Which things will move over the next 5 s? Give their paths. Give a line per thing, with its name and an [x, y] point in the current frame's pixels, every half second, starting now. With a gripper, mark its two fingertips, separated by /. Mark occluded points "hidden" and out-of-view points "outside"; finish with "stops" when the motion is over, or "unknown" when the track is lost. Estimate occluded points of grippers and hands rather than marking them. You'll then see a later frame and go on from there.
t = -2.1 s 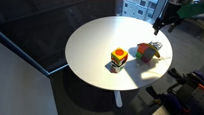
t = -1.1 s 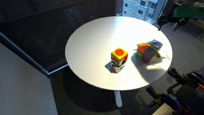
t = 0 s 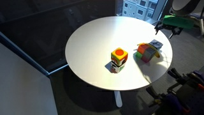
black patterned soft cube: [155, 47] [155, 47] [155, 47] [155, 47] [155, 47] [155, 47] [154, 46] [154, 44] [156, 39] [155, 34] [150, 32]
gripper: [170, 38]/[157, 35] [167, 40]/[155, 36] [165, 42]/[154, 38] [163, 43]/[152, 38] [163, 45]/[152, 40] [163, 46]/[152, 41] [159, 45]/[153, 43] [157, 41]/[155, 40] [160, 35]/[158, 34] [159, 28]/[157, 28] [152, 27]/[150, 28]

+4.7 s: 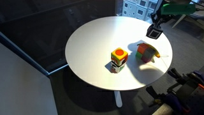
black patterned soft cube: [154, 32] [148, 33] [144, 35] [145, 34] [146, 33] [146, 33] [146, 33] [144, 32] [140, 33] [136, 34] [131, 37]
gripper: [157, 27]/[155, 27] [149, 28]/[147, 28] [144, 30]/[143, 31] [145, 29]/[144, 30] [146, 28]/[145, 29] [146, 28]/[145, 29] [146, 28]/[145, 29] [144, 26]/[143, 27] [140, 27]/[139, 28] [135, 28]/[133, 29] [129, 31]/[128, 33]

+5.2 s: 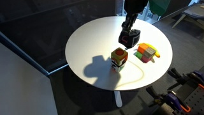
black patterned soft cube: [129, 39] [128, 41] [125, 43] [123, 45] [122, 46] [121, 46] [121, 47] [121, 47] [122, 47] [122, 49] [122, 50]
gripper: [128, 32]/[127, 34] [127, 35]/[125, 36] [124, 37]/[122, 39] [122, 39]/[121, 41] [120, 40]/[119, 41] [120, 40]/[119, 42] [120, 40]/[119, 42] [120, 41]/[119, 42] [120, 41]/[119, 42] [121, 43]/[120, 44] [121, 43]/[120, 45]

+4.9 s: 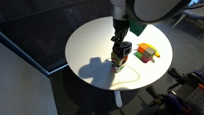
gripper: [121, 43]/[120, 45] [121, 43]/[119, 45] [121, 43]/[119, 45] [123, 40]/[117, 47] [124, 37]/[116, 47] [124, 35]/[114, 44] [123, 30]/[113, 39] [129, 22]/[118, 31] [144, 15]/[131, 24] [154, 17]/[140, 25] [162, 19]/[148, 27]

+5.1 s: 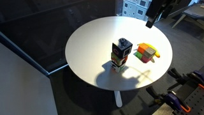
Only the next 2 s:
gripper: [164, 18]/[149, 27] [169, 15]/[154, 23] [173, 15]/[157, 24] stops

